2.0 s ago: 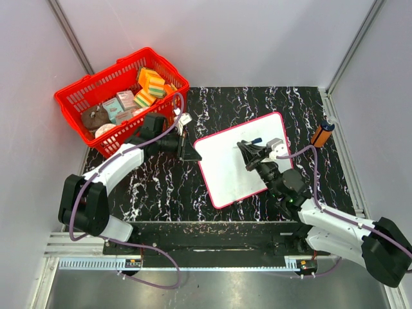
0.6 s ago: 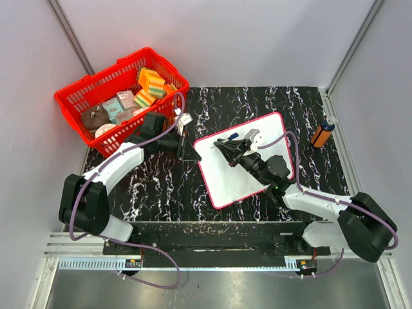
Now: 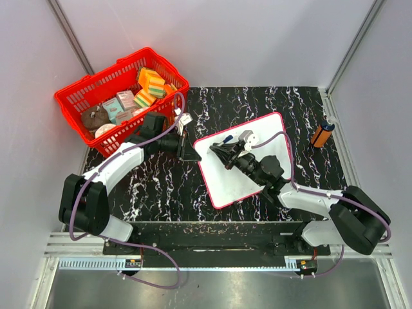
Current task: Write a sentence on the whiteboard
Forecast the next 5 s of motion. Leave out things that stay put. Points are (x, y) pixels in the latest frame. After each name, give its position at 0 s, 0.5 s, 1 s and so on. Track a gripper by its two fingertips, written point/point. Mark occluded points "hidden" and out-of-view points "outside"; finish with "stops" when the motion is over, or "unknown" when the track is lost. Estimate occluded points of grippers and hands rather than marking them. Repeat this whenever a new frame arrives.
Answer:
blue-capped marker: (220, 144) (222, 143) (226, 140) (227, 141) (226, 141) (224, 142) (226, 146) (228, 149) (231, 144) (230, 144) (228, 146)
robot's right gripper: (213, 144)/(213, 144) (214, 142)/(214, 142) (219, 139)/(219, 139) (220, 140)/(220, 140) (218, 141)/(218, 141) (216, 141)/(216, 141) (219, 146)/(219, 146) (221, 149)/(221, 149) (224, 142)/(224, 142) (223, 143)/(223, 143) (221, 145)/(221, 145)

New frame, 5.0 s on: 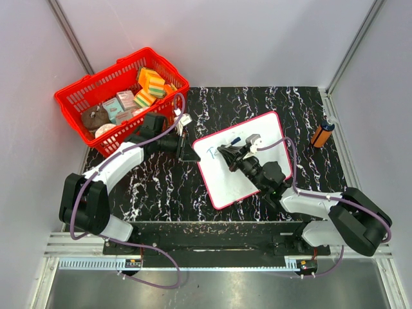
blue-capped marker: (228, 146) (231, 149) (231, 145) (234, 142) (237, 141) (236, 144) (236, 146) (236, 148) (238, 146) (238, 143) (236, 139)
robot's right gripper: (221, 146)/(221, 146) (225, 148)/(225, 148) (224, 143)/(224, 143) (228, 139)/(228, 139) (231, 139)/(231, 139) (230, 142)/(230, 142) (229, 142)/(229, 142) (229, 147)/(229, 147) (232, 145)/(232, 145) (232, 140)/(232, 140) (231, 137)/(231, 137)

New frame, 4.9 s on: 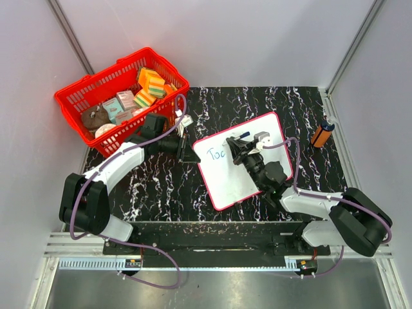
blue-capped marker: (236, 139) (236, 139) (238, 142) (239, 144) (240, 147) (242, 147) stops
robot's right gripper: (230, 137)/(230, 137) (231, 136)/(231, 136) (231, 139)/(231, 139) (232, 143)/(232, 143) (233, 145)/(233, 145) (234, 146)/(234, 146) (236, 141)/(236, 141) (238, 141)/(238, 141) (235, 141)/(235, 141) (234, 143)/(234, 143) (236, 144)/(236, 144)

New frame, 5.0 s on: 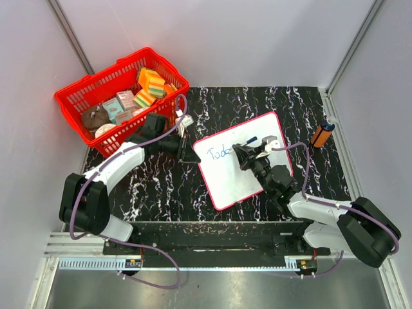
robot's right gripper: (236, 144)/(236, 144) (236, 141)/(236, 141) (236, 141)/(236, 141) (238, 145)/(238, 145) (242, 142)/(242, 142) (243, 140)/(243, 140) (241, 138)/(241, 138) (241, 139)/(241, 139) (244, 145)/(244, 145) (242, 137)/(242, 137) (240, 137)/(240, 137)

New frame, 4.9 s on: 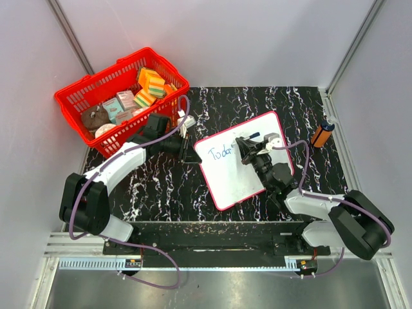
pink-framed whiteboard: (244, 160) (244, 160) (244, 160) (244, 160) (244, 160) (244, 160) (244, 160) (244, 160) (240, 162) (237, 163) (236, 163)
blue-capped marker: (245, 140) (248, 144) (250, 145) (252, 139) (252, 143) (251, 150) (257, 149) (264, 141) (266, 143) (269, 143) (270, 142)
robot's left gripper: (201, 161)/(202, 162) (201, 161)/(201, 162) (201, 161)/(202, 162) (201, 161)/(202, 162) (201, 161)/(202, 162) (201, 161)/(202, 162) (201, 161)/(202, 162) (200, 161)/(201, 162) (196, 162)/(198, 164) (185, 169)/(193, 175) (168, 162)/(185, 170)
robot's right gripper: (240, 137)/(240, 137) (242, 141)/(242, 141) (247, 142)/(247, 142) (245, 136)/(245, 136) (246, 140)/(246, 140) (245, 148)/(245, 148) (250, 147)/(250, 147) (257, 137)/(257, 137) (259, 140)/(259, 140) (262, 141)/(262, 141) (263, 139)/(263, 139)

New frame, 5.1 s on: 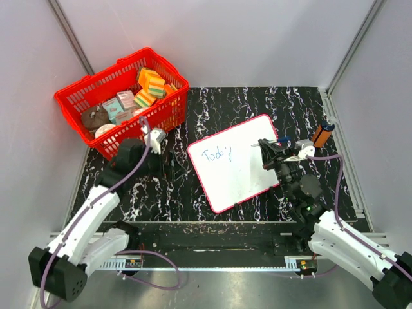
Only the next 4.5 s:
blue-capped marker: (270, 142) (272, 143) (272, 143) (273, 144) (274, 144) (271, 145) (264, 144) (256, 142) (256, 141) (253, 140)
robot's left gripper: (170, 166)/(186, 171) (191, 175)/(200, 170) (201, 167)/(204, 166) (209, 164)/(209, 164) (206, 163)/(206, 163) (202, 168)/(202, 169) (199, 170)/(200, 170) stops
robot's right gripper: (263, 139)/(263, 139) (264, 140)/(264, 140) (265, 140)/(265, 140) (265, 141)/(265, 141) (266, 141)/(266, 141) (263, 142)/(263, 142) (257, 142)/(257, 142) (248, 139)/(248, 139) (249, 139)/(249, 139) (245, 138)/(245, 138)

